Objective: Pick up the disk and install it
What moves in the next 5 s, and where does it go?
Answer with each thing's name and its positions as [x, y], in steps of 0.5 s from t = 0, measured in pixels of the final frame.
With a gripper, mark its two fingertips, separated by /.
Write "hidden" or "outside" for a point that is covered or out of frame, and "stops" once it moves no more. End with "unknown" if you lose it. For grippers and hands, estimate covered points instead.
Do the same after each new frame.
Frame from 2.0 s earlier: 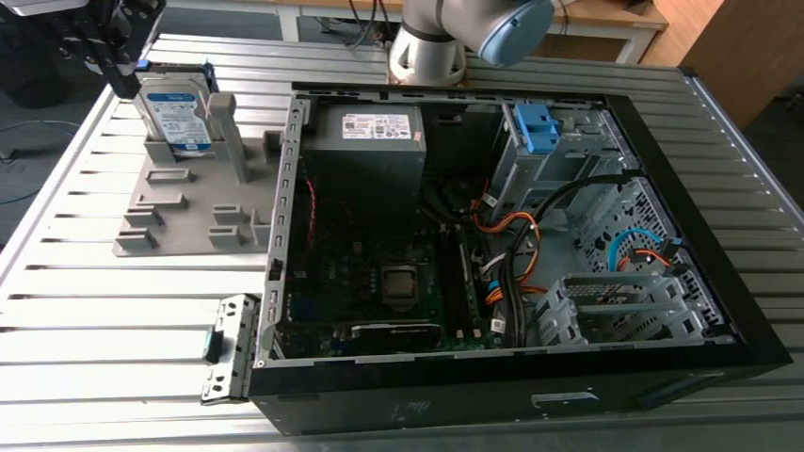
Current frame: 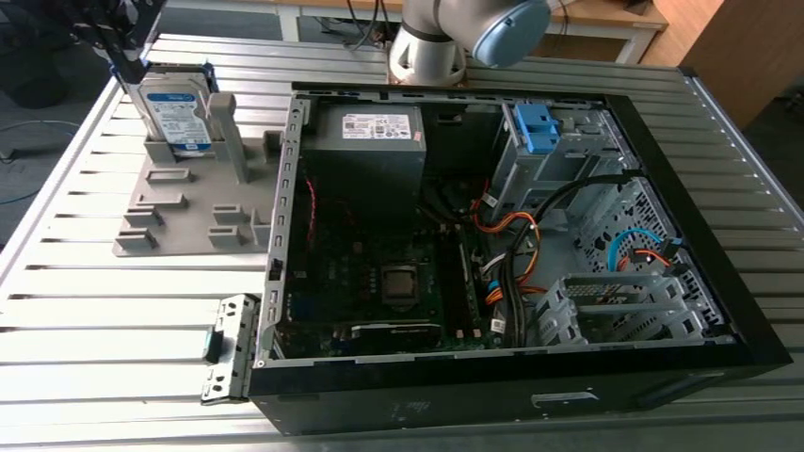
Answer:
gripper: [139, 81]/[138, 81] [139, 81]/[138, 81] [142, 80]/[142, 80] [147, 78]/[146, 78] [143, 81]/[142, 81] [144, 80]/[143, 80] [149, 82]/[149, 82] [155, 85]/[154, 85] [160, 87]/[159, 87] stops

